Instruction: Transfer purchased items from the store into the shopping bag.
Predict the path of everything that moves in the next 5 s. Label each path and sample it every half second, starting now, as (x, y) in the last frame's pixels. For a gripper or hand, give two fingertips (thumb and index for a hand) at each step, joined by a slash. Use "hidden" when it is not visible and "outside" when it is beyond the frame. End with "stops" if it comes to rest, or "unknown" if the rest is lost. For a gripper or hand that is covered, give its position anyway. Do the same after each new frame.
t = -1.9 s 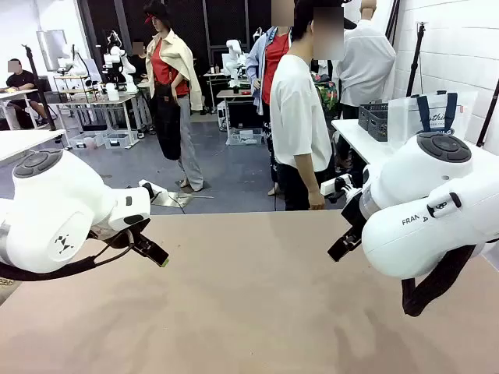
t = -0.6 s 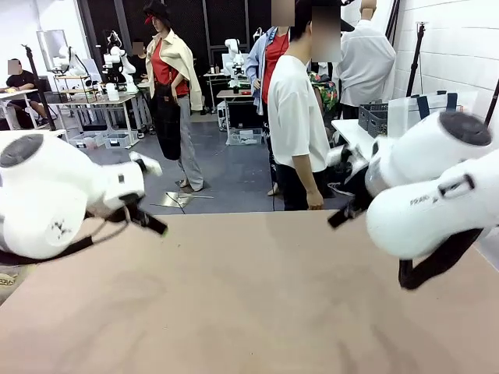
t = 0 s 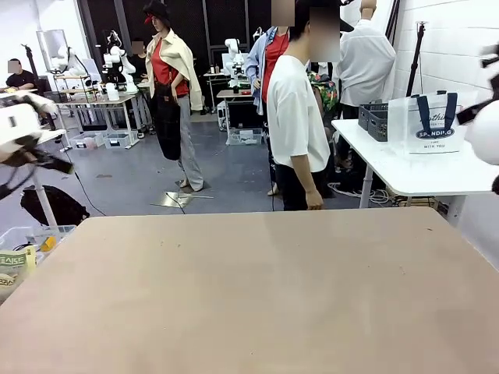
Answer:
translucent shopping bag with navy handles: (431, 123) (431, 123) (431, 123) (411, 124) (379, 119) (342, 132) (297, 146) (256, 176) (264, 202) (260, 226) (252, 239)
hand on the left: (322, 207)/(317, 213) (353, 154)/(353, 162) (394, 125)/(396, 130) (376, 126)/(381, 133) (343, 127)/(349, 134) (307, 136)/(307, 145) (270, 145)/(269, 154) (245, 155)/(243, 164) (255, 162)/(251, 172) (257, 170)/(253, 181) (250, 177)/(244, 188)
hand on the right: outside outside outside outside (320, 183)/(320, 191) (317, 186)/(316, 193) (315, 193)/(317, 200) (324, 206)/(329, 214) (336, 211)/(340, 219) (336, 212)/(340, 220) (330, 211)/(334, 220)
robot's left gripper: (66, 172)/(33, 159) (32, 191)/outside (29, 186)/outside (29, 186)/outside (29, 186)/outside (29, 186)/outside (29, 186)/outside (29, 186)/outside (29, 186)/outside (29, 186)/outside (59, 180)/(27, 168)
robot's right gripper: outside/(468, 121) outside/(478, 135) outside/(491, 134) outside/(491, 134) outside/(491, 134) outside/(491, 134) outside/(491, 134) outside/(491, 134) outside/(491, 134) outside/(491, 134) outside/(484, 129)

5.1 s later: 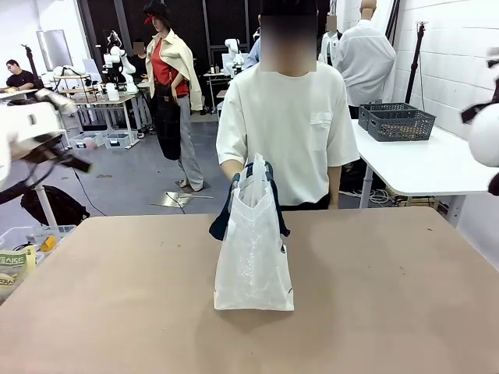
translucent shopping bag with navy handles: (253, 238) (253, 238) (253, 238) (253, 238) (253, 238) (253, 238) (253, 238) (253, 238) (253, 237) (255, 230) (257, 222)
hand on the left: (249, 178)/(242, 189) (239, 207)/(233, 217) (230, 210)/(225, 220) (229, 211)/(224, 220) (225, 211)/(220, 221) (231, 210)/(227, 220) (292, 209)/(288, 217) outside outside outside outside
hand on the right: (329, 211)/(333, 220) (326, 212)/(330, 221) (320, 212)/(324, 221) (322, 212)/(326, 221) (317, 212)/(320, 221) outside outside outside outside outside outside
robot's left gripper: (81, 173)/(51, 159) (164, 124)/(138, 108) (194, 118)/(169, 103) (217, 130)/(193, 115) (254, 151)/(233, 133) (259, 161)/(238, 144) (260, 169)/(240, 152) (261, 171)/(242, 155) (255, 172)/(246, 163) (249, 169)/(248, 168) (227, 159)/(226, 158)
robot's right gripper: outside/(472, 121) (400, 92)/(363, 103) (368, 96)/(334, 104) (344, 107)/(310, 116) (307, 137)/(273, 149) (292, 156)/(259, 169) (291, 167)/(258, 179) (289, 168)/(257, 180) (282, 172)/(265, 178) (276, 175)/(275, 175) (290, 165)/(290, 165)

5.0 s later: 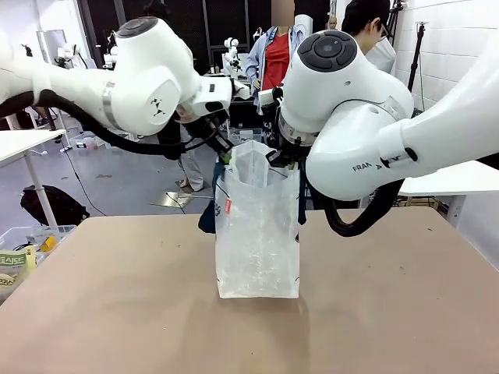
translucent shopping bag with navy handles: (257, 222) (243, 221) (235, 227) (235, 230) stops
dark gray plastic basket: (401, 125) (401, 125) (401, 125) (402, 124) (398, 116) hidden hidden (329, 174) (337, 198) (339, 220) (341, 235)
brown spiral notebook: hidden hidden hidden hidden hidden hidden hidden hidden hidden (331, 216) (333, 233)
small yellow and red item: hidden hidden hidden hidden hidden hidden hidden hidden hidden (300, 206) (300, 225)
hand on the left: outside outside outside (396, 112)/(409, 116) (389, 104)/(401, 108) outside outside outside outside outside outside
robot's left gripper: (227, 159)/(226, 158) (196, 157)/(196, 157) (176, 164)/(176, 164) (186, 171)/(186, 171) stops
robot's right gripper: (290, 165)/(290, 165) (300, 170)/(299, 170) (294, 174)/(293, 174) (275, 178)/(274, 178) stops

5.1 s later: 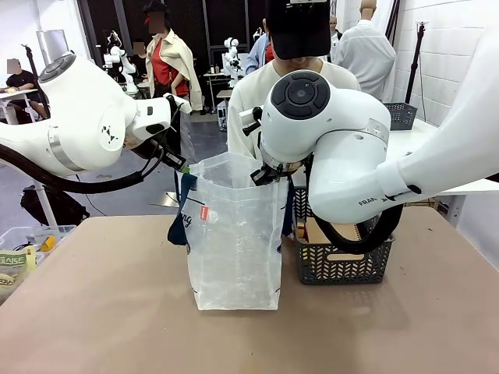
brown spiral notebook: (334, 236) (334, 236) (334, 236) (334, 236) (334, 236) (334, 236) hidden hidden (237, 154) (238, 182) (240, 228)
hand on the left: outside outside outside outside (307, 178)/(306, 188) (321, 232)/(313, 244) outside outside (252, 126)/(244, 129) (262, 159)/(250, 168) (291, 190)/(282, 198)

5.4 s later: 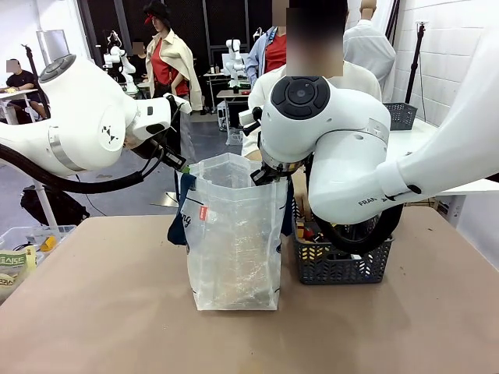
black packaged item: (343, 246) (343, 246) (343, 246) (342, 240) hidden hidden (230, 221) (227, 265) (226, 282) stops
hand on the left: (314, 215)/(308, 221) (330, 230)/(323, 240) (343, 234)/(334, 245) (349, 236)/(335, 242) outside outside (251, 195)/(244, 201) (297, 213)/(289, 219) (317, 226)/(311, 233) outside outside

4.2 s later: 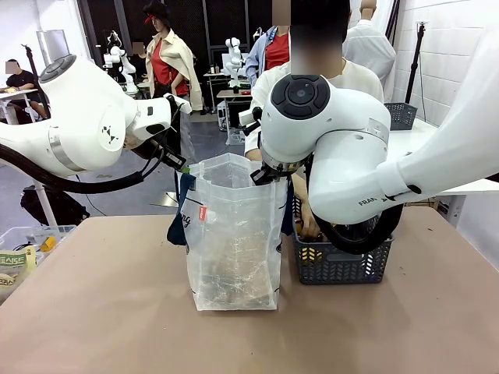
small red and black item: (311, 234) hidden hidden hidden (230, 259) (222, 273) (214, 288) (214, 288) (214, 289) stops
small yellow and red item: (299, 224) (300, 223) (300, 223) (301, 223) (301, 223) (301, 223) (301, 223) hidden (243, 194) (229, 279) (229, 285)
hand on the left: (319, 231)/(313, 237) outside outside outside (257, 167)/(242, 180) (284, 195)/(273, 205) (311, 214)/(304, 220) (290, 175)/(283, 180) (255, 145)/(242, 153) (251, 158)/(228, 167) outside

